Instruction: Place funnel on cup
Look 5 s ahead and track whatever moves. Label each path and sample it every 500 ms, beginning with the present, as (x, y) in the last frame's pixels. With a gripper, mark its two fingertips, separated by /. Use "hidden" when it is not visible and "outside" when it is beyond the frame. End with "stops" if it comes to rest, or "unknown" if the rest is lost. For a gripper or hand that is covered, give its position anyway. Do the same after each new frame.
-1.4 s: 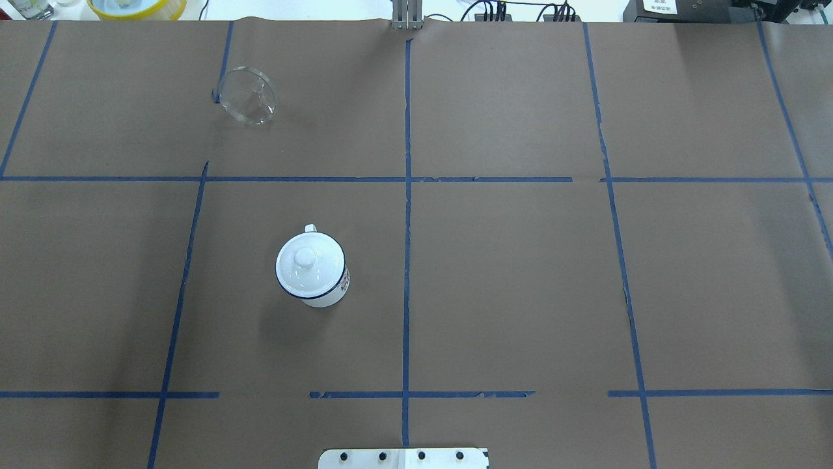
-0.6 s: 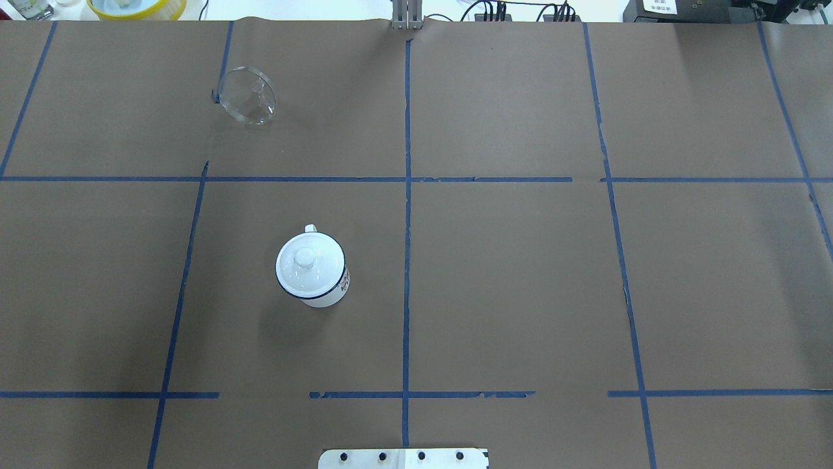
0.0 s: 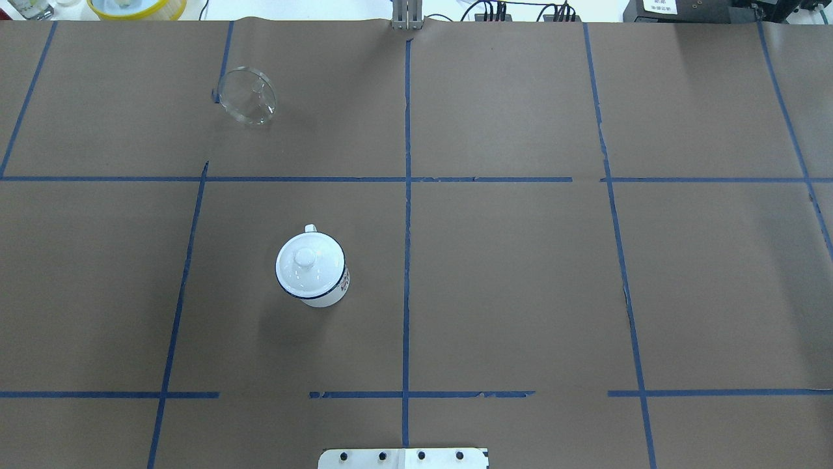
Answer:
white round lid: (310, 264) (310, 264) (310, 264) (310, 264) (310, 264) (310, 264) (310, 264) (310, 264) (303, 257) (273, 231) (181, 243)
robot's left gripper: outside outside/(17, 90) (149, 167)/(199, 149) (251, 218)/(305, 199) (268, 250)/(321, 234) (276, 258)/(330, 243) (278, 260)/(332, 246) (286, 261)/(325, 251) (292, 259)/(313, 254) (259, 222)/(282, 218) (163, 234)/(187, 233)

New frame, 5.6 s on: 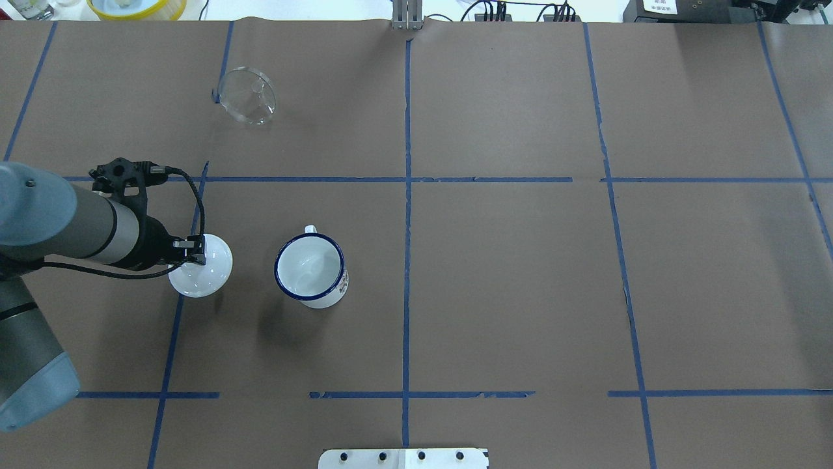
white round lid: (200, 266) (212, 278) (216, 284) stops
robot's left gripper: (182, 259)/(202, 258) (200, 275)/(219, 274) (201, 277)/(220, 276) (198, 279)/(226, 277) (195, 247)/(244, 240) (217, 178)/(254, 140) (241, 141)/(252, 92) (236, 108)/(240, 60) (239, 93)/(242, 47) (243, 92)/(246, 50) (246, 82)/(249, 58)

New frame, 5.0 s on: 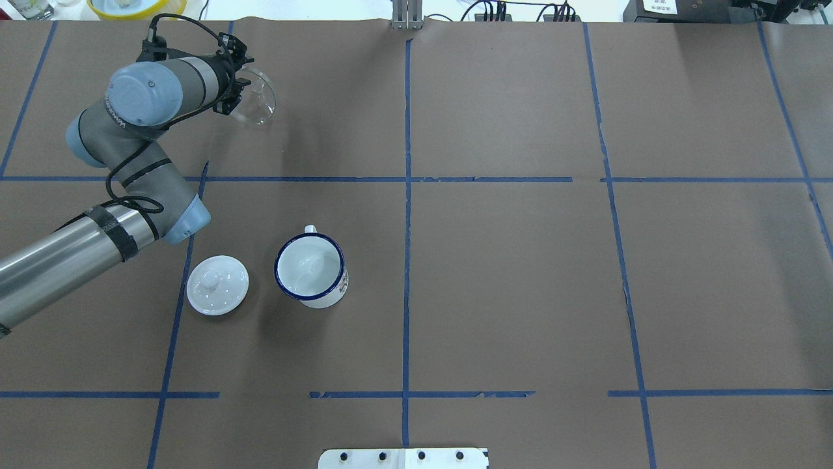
clear glass funnel: (247, 95) (246, 84) (247, 42) (229, 34) (236, 71) (267, 138) (296, 215) (303, 246) (306, 256) stops
robot's left gripper: (246, 82)/(249, 58) (253, 59)/(253, 57) (252, 8)/(252, 5) outside (264, 29)/(266, 27) (297, 127)/(300, 126) (329, 204)/(332, 203) (333, 240)/(336, 240) (337, 249)/(340, 248) (337, 248)/(340, 248) (328, 251)/(339, 248)

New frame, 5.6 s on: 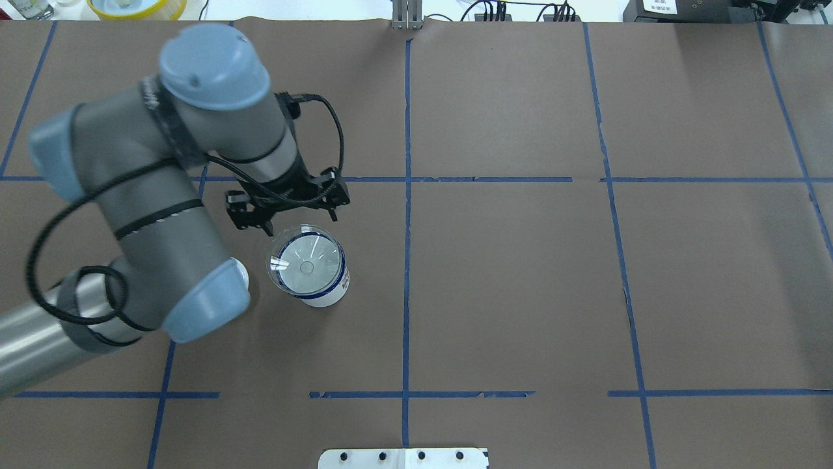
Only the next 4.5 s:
robot's left gripper: (278, 233)/(334, 219) (130, 141)/(192, 140) outside outside outside outside outside outside stops

